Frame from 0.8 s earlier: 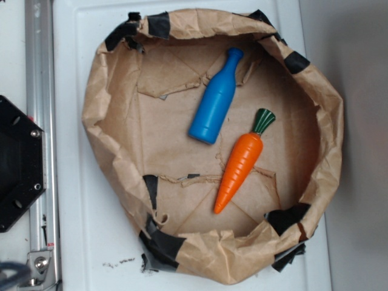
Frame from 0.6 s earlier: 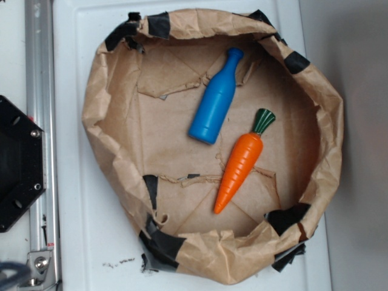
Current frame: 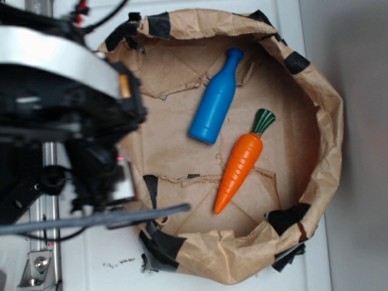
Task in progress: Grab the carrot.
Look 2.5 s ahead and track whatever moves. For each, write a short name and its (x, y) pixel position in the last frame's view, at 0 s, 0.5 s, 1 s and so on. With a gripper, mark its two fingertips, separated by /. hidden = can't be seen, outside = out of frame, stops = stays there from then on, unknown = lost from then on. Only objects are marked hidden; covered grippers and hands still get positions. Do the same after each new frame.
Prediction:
orange toy carrot: (243, 161) (243, 163) (241, 172) (239, 182) (230, 164) (222, 144)
robot's right gripper: (106, 100)/(115, 177) (195, 112)/(214, 174) (236, 138)/(261, 188) (234, 173)/(248, 217) (229, 169)/(237, 207) (213, 114)/(217, 164)

